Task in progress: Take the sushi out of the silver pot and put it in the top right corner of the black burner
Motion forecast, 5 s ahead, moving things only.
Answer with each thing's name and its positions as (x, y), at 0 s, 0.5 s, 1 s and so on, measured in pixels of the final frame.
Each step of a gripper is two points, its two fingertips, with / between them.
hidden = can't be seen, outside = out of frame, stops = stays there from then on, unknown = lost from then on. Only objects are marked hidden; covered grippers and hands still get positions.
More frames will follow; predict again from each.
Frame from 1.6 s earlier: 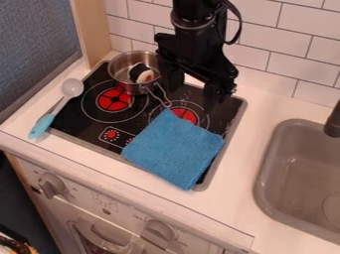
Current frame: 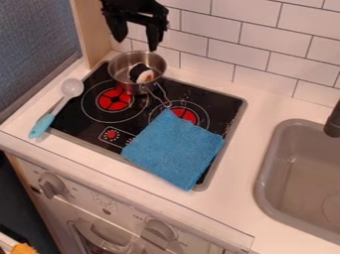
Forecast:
sushi roll: (141, 73) (141, 73) (140, 73) (139, 72) (137, 70) (138, 62) (150, 30) (202, 53) (231, 90) (232, 96) (233, 102)
black robot gripper: (120, 41)/(153, 50) (121, 52)/(153, 61) (122, 63)/(152, 71) (124, 69)/(150, 76) (126, 71)/(148, 77) (130, 67)/(149, 72) (140, 34)/(161, 40) (192, 57)/(212, 64) (222, 93)/(240, 101) (218, 95)/(241, 107) (213, 98)/(242, 112)

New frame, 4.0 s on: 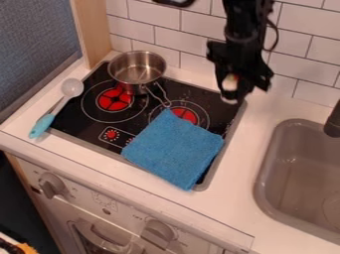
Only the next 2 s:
sushi roll: (231, 90) (232, 96) (233, 102) (235, 105) (235, 105)
black robot gripper: (222, 93)/(240, 101) (218, 95)/(241, 107) (213, 98)/(242, 112) (211, 85)/(243, 101) (205, 61)/(242, 76)

